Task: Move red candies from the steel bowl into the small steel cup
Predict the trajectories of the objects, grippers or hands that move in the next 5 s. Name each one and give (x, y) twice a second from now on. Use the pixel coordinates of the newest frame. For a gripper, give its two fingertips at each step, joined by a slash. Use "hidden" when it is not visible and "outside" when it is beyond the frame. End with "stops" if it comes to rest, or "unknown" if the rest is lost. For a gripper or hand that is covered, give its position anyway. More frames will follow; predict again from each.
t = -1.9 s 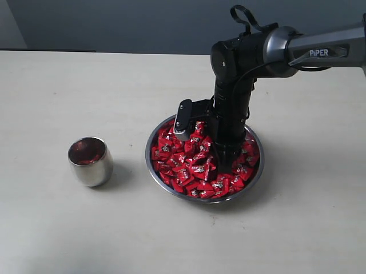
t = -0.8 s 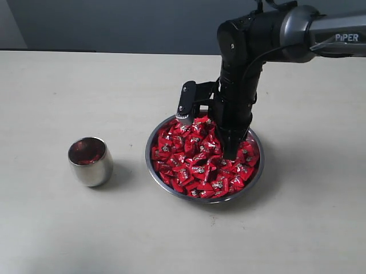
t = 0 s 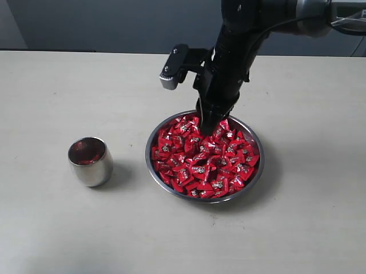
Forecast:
red wrapped candy: hidden (178, 104) (119, 104) (85, 130) (79, 142) (85, 155) (88, 159) (90, 161) stops
robot's right gripper: (203, 129)/(205, 121) (179, 110)/(180, 102) (120, 111)/(122, 103) (79, 137)/(82, 128) (82, 150)/(84, 142) (80, 148)/(82, 139) (83, 152)/(88, 133) (102, 137)/(102, 136) (133, 87)/(133, 87) (151, 62)/(151, 62) (164, 2)/(164, 2)

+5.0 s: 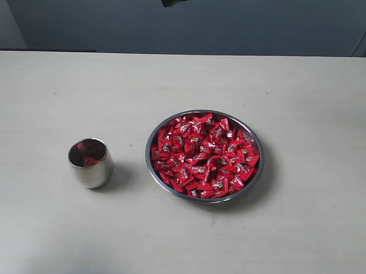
robot's right gripper: (164, 2)/(164, 2) (217, 33)/(217, 33) (267, 85)/(267, 85) (245, 115)/(245, 115) (316, 79)/(316, 79) (334, 94)/(334, 94) (267, 33)/(267, 33) (268, 96)/(268, 96) (254, 117)/(254, 117) (224, 139)/(224, 139) (217, 140)/(217, 140)

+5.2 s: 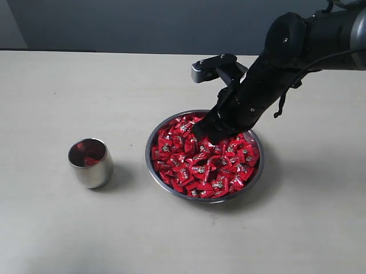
red wrapped candy: (200, 158) (200, 158) (198, 159) (190, 164) (186, 167) (189, 155) (186, 104) (143, 93) (100, 114) (83, 143) (93, 153)
robot's right gripper: (212, 141)/(213, 141) (200, 149)/(216, 143) (196, 156)/(211, 151) (187, 163)/(203, 161) (186, 161)/(191, 161) (189, 148)/(189, 148) (192, 87)/(192, 87) (146, 68)/(146, 68) (90, 103)/(90, 103) (80, 139)/(80, 138) (83, 139)/(83, 139)

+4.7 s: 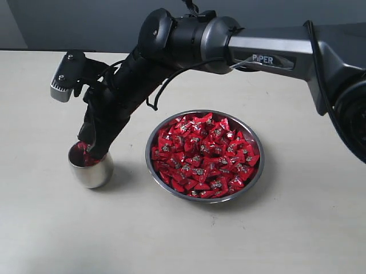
red wrapped candy: (85, 149) (98, 156) stops
robot's right gripper: (82, 139)/(82, 139) (80, 145)/(85, 133) (91, 137)/(95, 128) (117, 99)/(117, 99) (218, 79)/(218, 79) (229, 89)/(229, 89) (232, 74)/(232, 74) (228, 82)/(228, 82) (209, 97)/(209, 97) (226, 113)/(226, 113) (202, 109)/(204, 109)

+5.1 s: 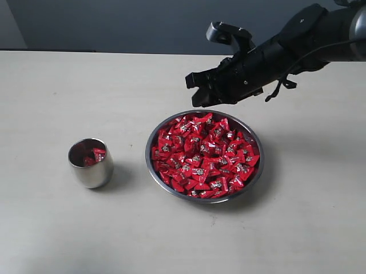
red wrapped candy: (199, 126) (199, 126) (199, 126) (199, 127) (198, 128) (196, 130) (197, 132) (194, 104) (161, 96) (116, 110) (90, 152)
robot's right gripper: (193, 104)/(202, 104) (194, 106)/(208, 109) (198, 115)/(212, 117) (194, 121)/(208, 125) (194, 120)/(208, 124) (190, 120)/(202, 123) (197, 124)/(197, 124) (193, 86)/(194, 86) (171, 85)/(171, 85) (102, 101)/(103, 101) (77, 145)/(77, 145)

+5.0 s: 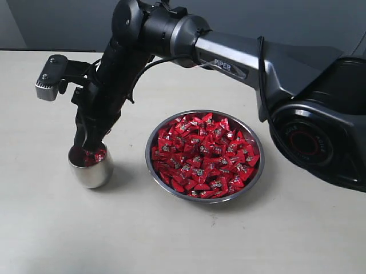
red wrapped candy: (90, 152) (90, 155) (90, 158) (89, 161) stops
robot's right gripper: (77, 145)/(77, 145) (78, 145)/(78, 145) (75, 153)/(81, 136) (94, 113)/(94, 113) (150, 54)/(150, 54) (202, 88)/(202, 88) (226, 115)/(226, 115) (218, 133)/(218, 133) (216, 129)/(216, 129) (228, 132)/(228, 133) (202, 124)/(218, 135)

